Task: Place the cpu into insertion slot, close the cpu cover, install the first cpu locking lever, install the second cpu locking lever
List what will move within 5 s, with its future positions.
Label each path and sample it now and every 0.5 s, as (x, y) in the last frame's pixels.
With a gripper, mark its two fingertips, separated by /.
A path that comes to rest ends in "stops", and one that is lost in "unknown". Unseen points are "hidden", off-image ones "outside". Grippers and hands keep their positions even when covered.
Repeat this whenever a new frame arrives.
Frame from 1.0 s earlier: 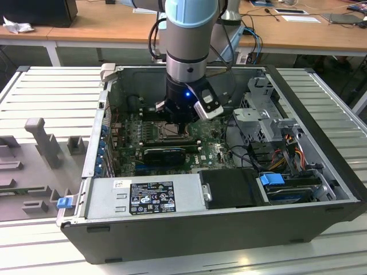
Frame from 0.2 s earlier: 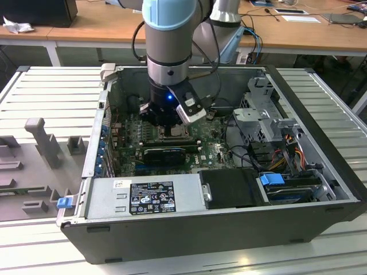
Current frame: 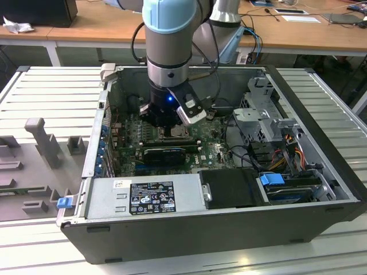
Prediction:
gripper: (168, 135)/(168, 135) (165, 135)/(164, 135) (163, 137)/(162, 137) (162, 139)/(162, 139) (162, 138)/(162, 139) (161, 140)/(161, 140) (158, 140)/(158, 140) (158, 141)/(158, 141) (157, 142)/(157, 142) (157, 141)/(156, 141) (157, 139)/(156, 139)

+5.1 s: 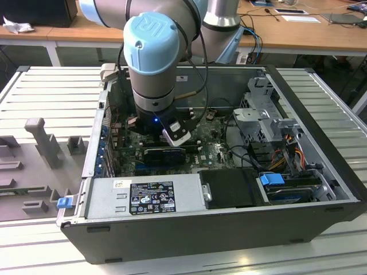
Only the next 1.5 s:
gripper: (157, 139)/(156, 139) (157, 141)/(157, 141) (157, 136)/(156, 136) (157, 131)/(156, 131)

